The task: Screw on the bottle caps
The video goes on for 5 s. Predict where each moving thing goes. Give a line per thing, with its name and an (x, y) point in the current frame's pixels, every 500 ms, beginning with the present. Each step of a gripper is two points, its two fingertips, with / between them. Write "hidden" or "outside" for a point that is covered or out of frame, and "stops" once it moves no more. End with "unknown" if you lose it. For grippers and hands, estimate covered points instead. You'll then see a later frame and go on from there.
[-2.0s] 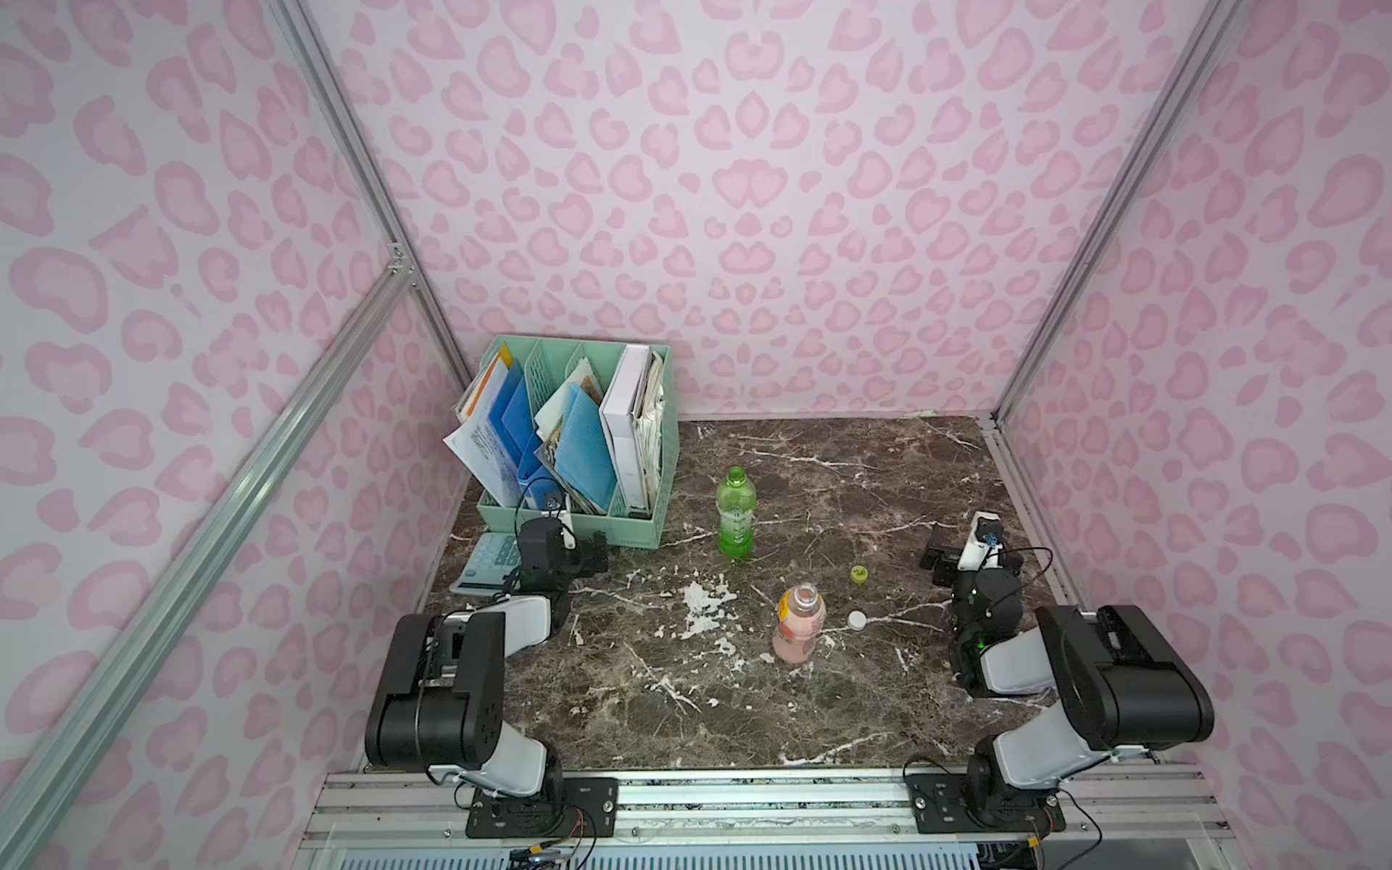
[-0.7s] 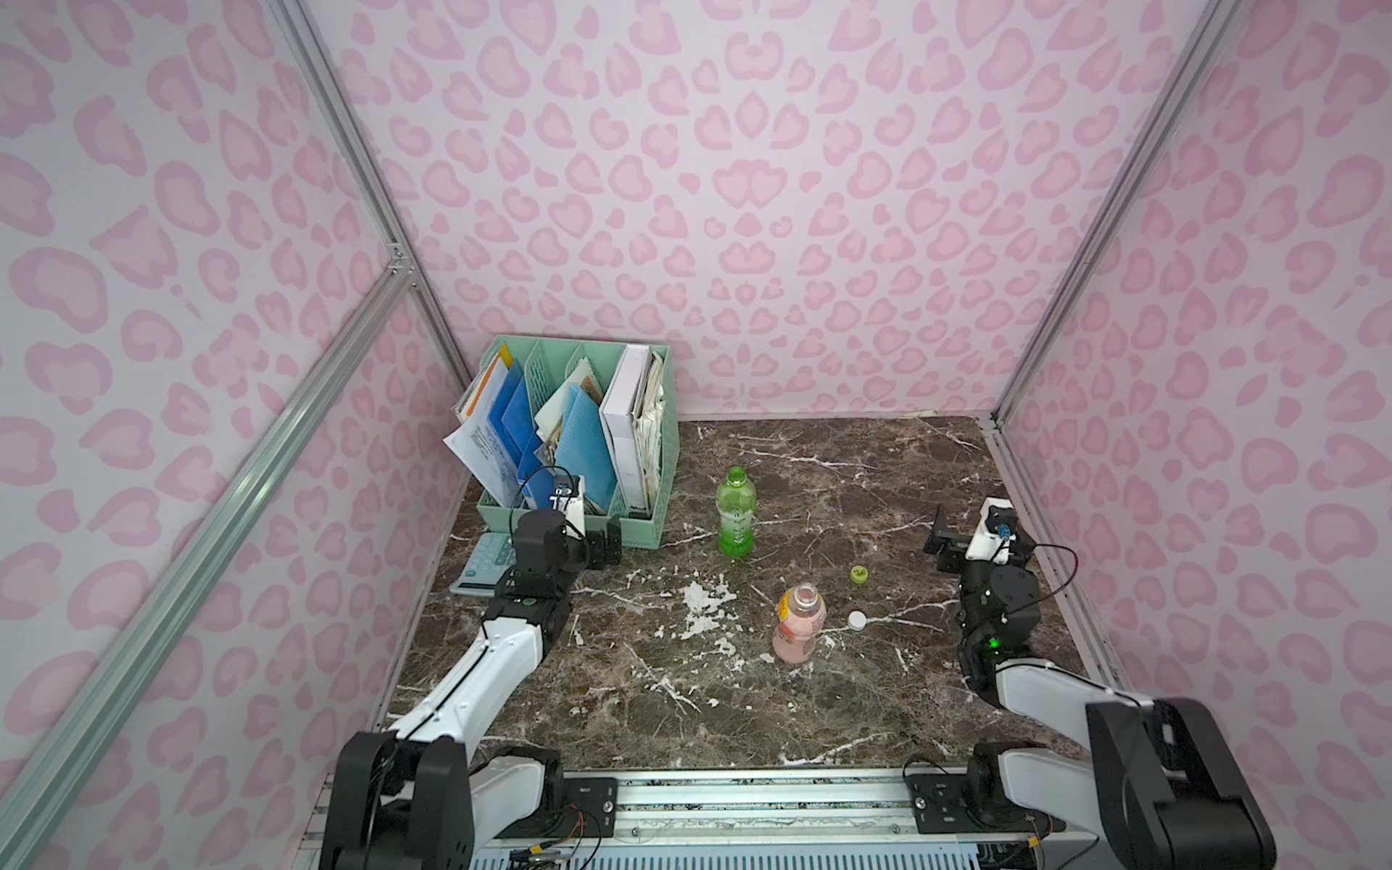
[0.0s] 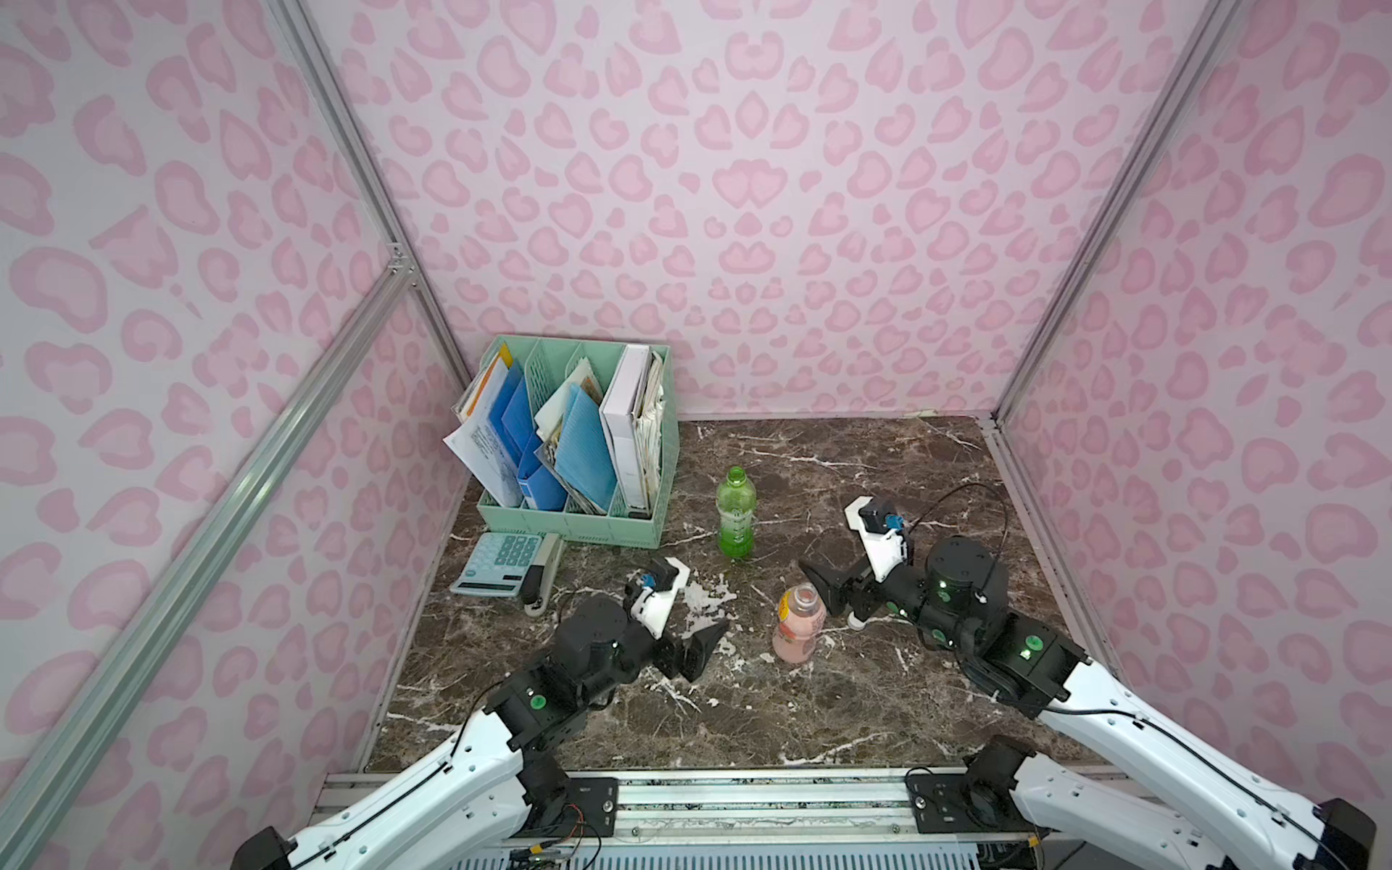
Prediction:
robot's left gripper: (681, 585)/(727, 623) (739, 611)/(773, 666) (759, 602)/(793, 658) (783, 600)/(813, 655) (786, 593)/(816, 639) (794, 595)/(817, 632) (794, 591)/(818, 627) stops
robot's right gripper: (802, 560)/(845, 524) (785, 588)/(813, 560) (789, 593)/(802, 579) (788, 596)/(799, 585) (788, 592)/(801, 582) (790, 589)/(803, 580) (799, 528)/(838, 515) (856, 583)/(889, 581) (845, 617)/(872, 614) stops

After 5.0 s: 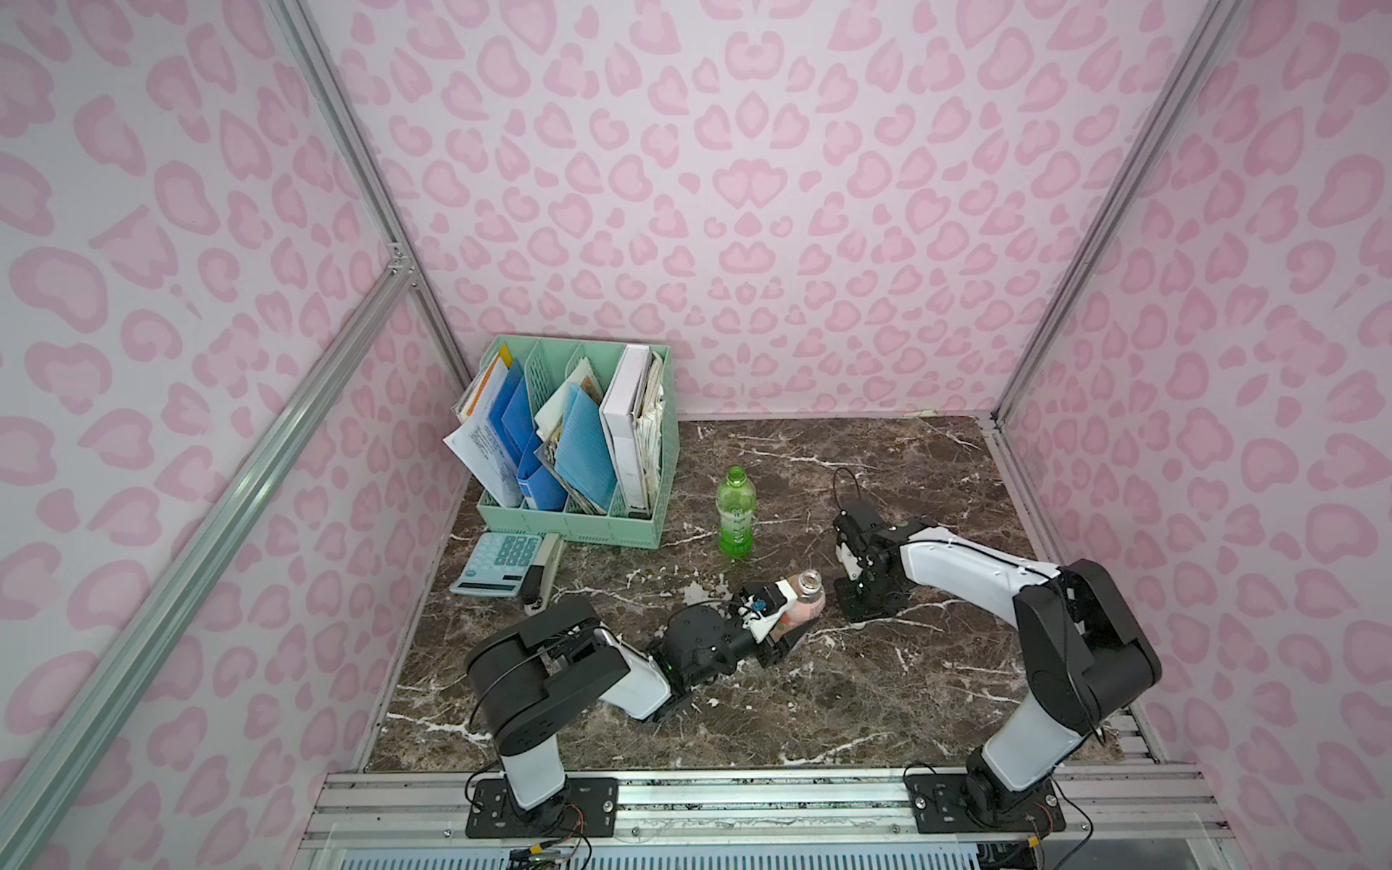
white bottle cap: hidden hidden hidden (828, 594) (826, 594) (822, 588) (819, 582) (811, 573) stops
robot's right gripper: (848, 618)/(864, 614) (831, 584)/(847, 580) (827, 560)/(844, 553) (824, 591)/(840, 582) (820, 593)/(836, 584) (814, 597)/(836, 585) (814, 559)/(846, 544) (820, 549)/(836, 542) (803, 556)/(814, 550) stops

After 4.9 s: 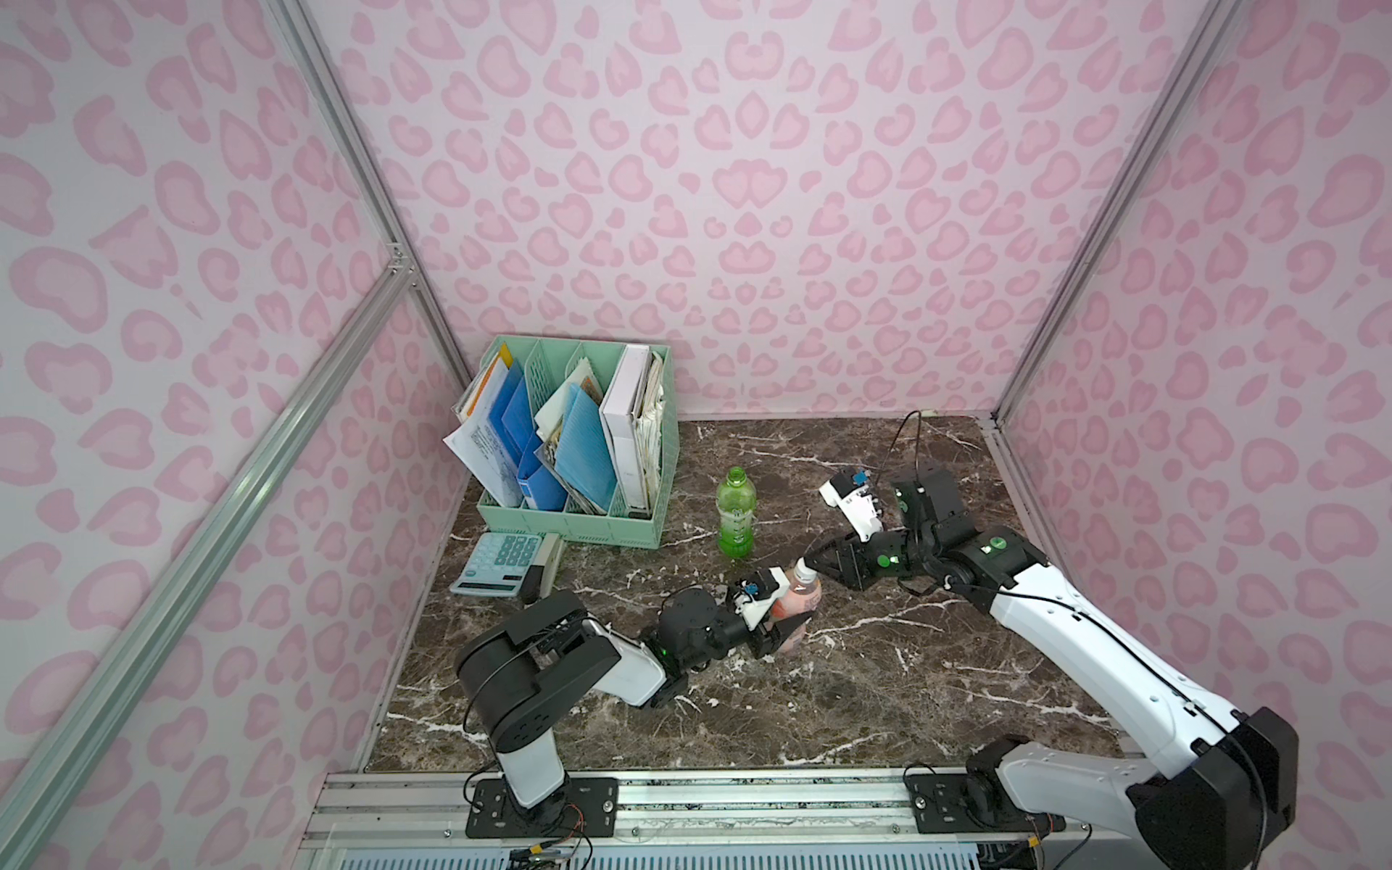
robot's right gripper: (806, 562)/(813, 558) (806, 574)/(813, 570) (805, 552)/(814, 548) (793, 557)/(802, 553) (804, 567)/(810, 563) (804, 601)/(811, 596) (796, 550)/(805, 545) (796, 562)/(800, 559) (806, 577)/(810, 574) (809, 556)/(823, 547) (797, 566)/(820, 547)

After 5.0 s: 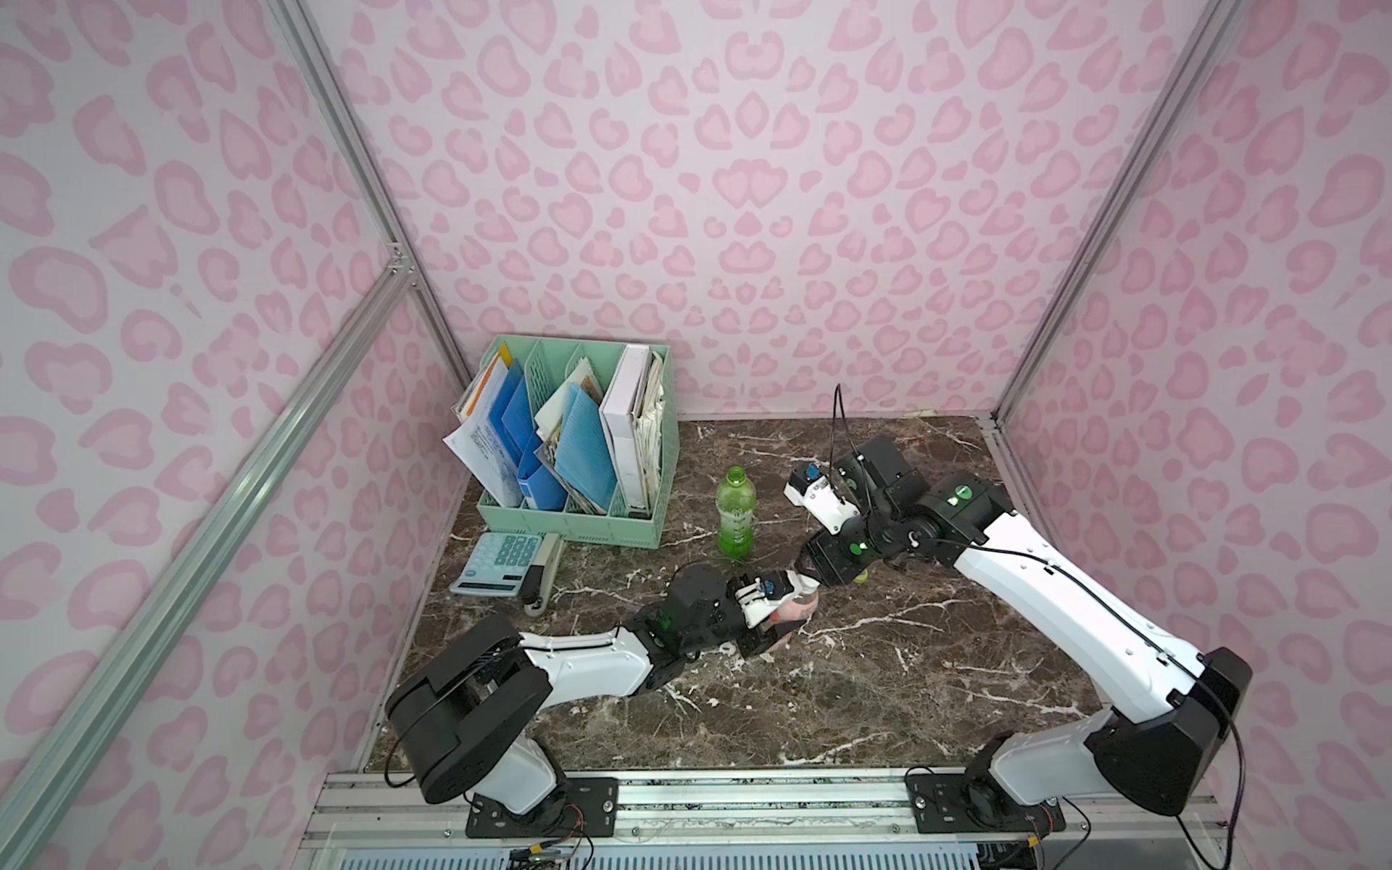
pink drink bottle: (785, 607) (778, 604) (768, 599) (751, 590) stops
white bottle cap: (807, 581) (801, 578) (797, 580) (781, 567) stops
robot's left gripper: (788, 587)/(803, 621) (786, 585)/(801, 619) (767, 576)/(785, 609) (756, 566)/(774, 598) (754, 568)/(764, 605) (759, 579)/(767, 617) (761, 579)/(769, 616) (751, 585)/(760, 621) (737, 576)/(751, 610) (745, 560)/(759, 594) (751, 568)/(762, 603)
robot's right gripper: (798, 568)/(821, 549) (799, 582)/(811, 572) (787, 570)/(799, 568) (800, 531)/(824, 533) (817, 565)/(826, 530) (797, 590)/(792, 557) (787, 597)/(781, 570) (772, 595)/(772, 577) (760, 579)/(773, 578) (771, 543)/(793, 553) (792, 559)/(803, 527)

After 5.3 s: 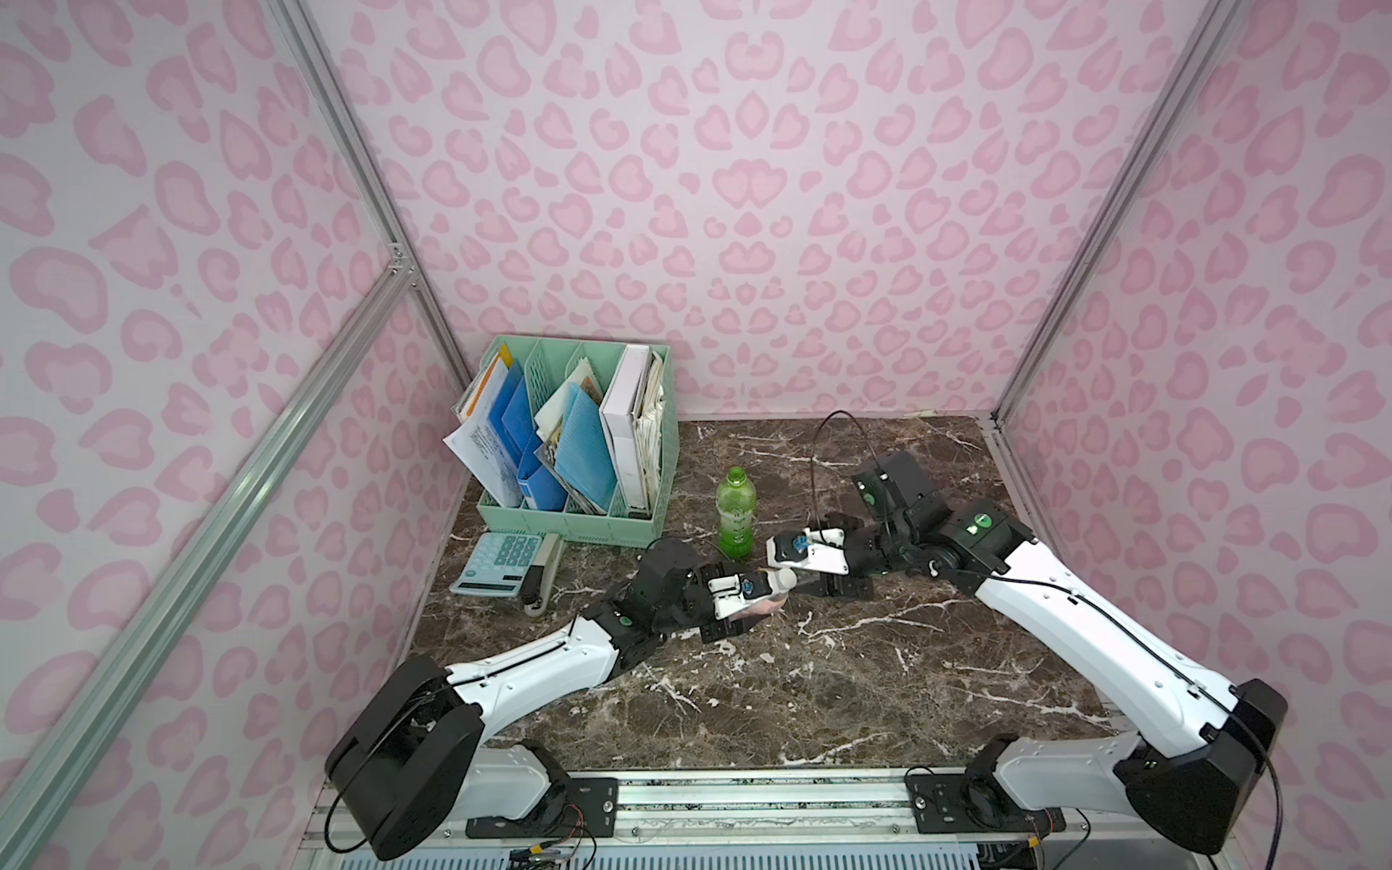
robot's right gripper: (794, 588)/(791, 551) (789, 597)/(781, 567) (783, 599)/(778, 582) (797, 592)/(793, 567) (792, 601)/(788, 579) (777, 600)/(781, 585) (774, 581)/(785, 587) (783, 547)/(810, 539) (804, 599)/(804, 561) (792, 603)/(784, 573) (799, 606)/(791, 583)

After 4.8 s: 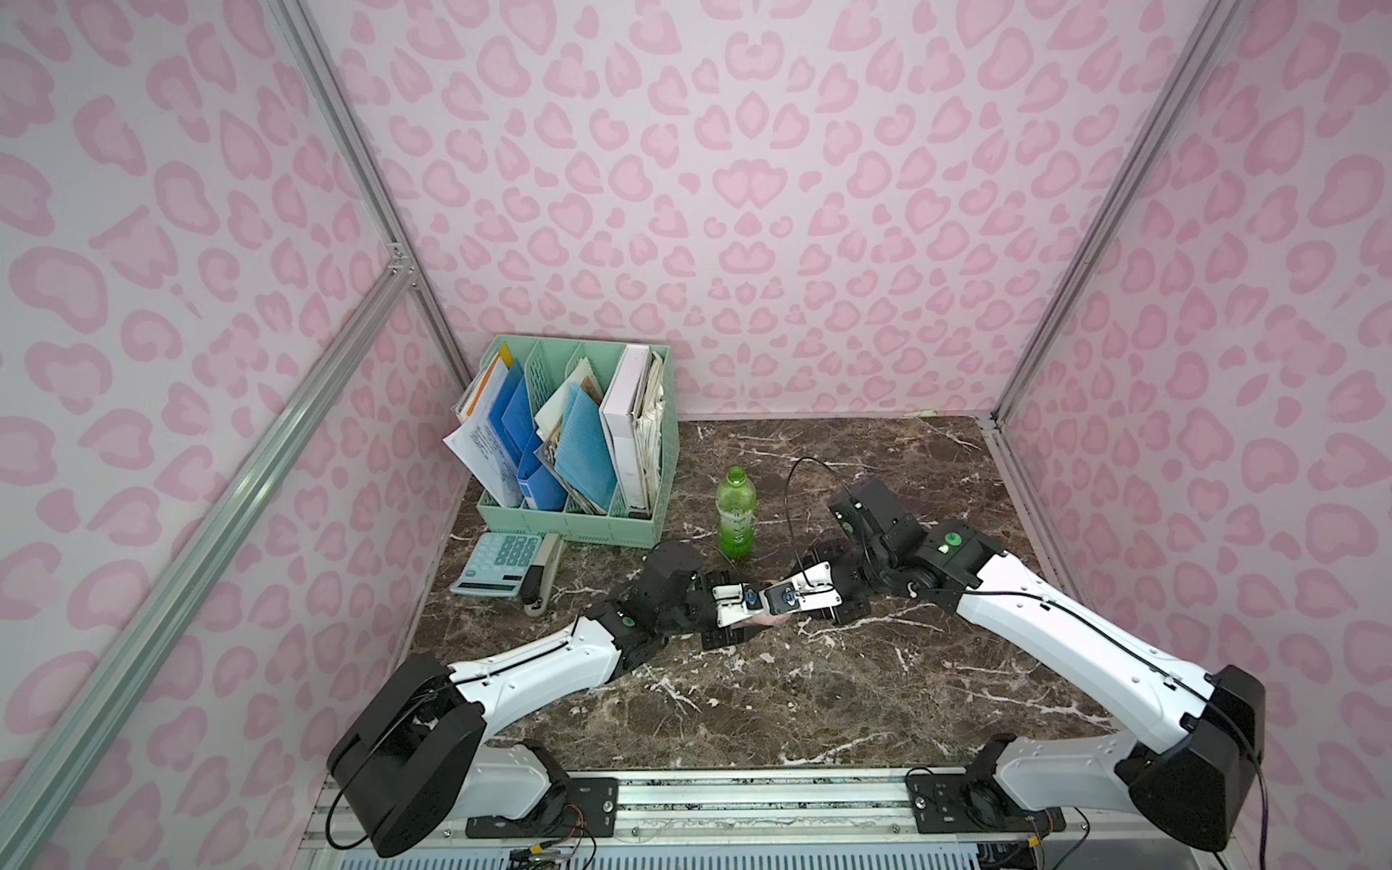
robot's right gripper: (794, 607)/(786, 582) (800, 608)/(793, 583) (794, 605)/(790, 590) (776, 594)/(783, 582) (772, 579)/(786, 587) (796, 555)/(811, 530) (804, 610)/(799, 576) (793, 610)/(787, 579) (784, 605)/(781, 591) (771, 594)/(782, 585) (761, 564)/(789, 561)

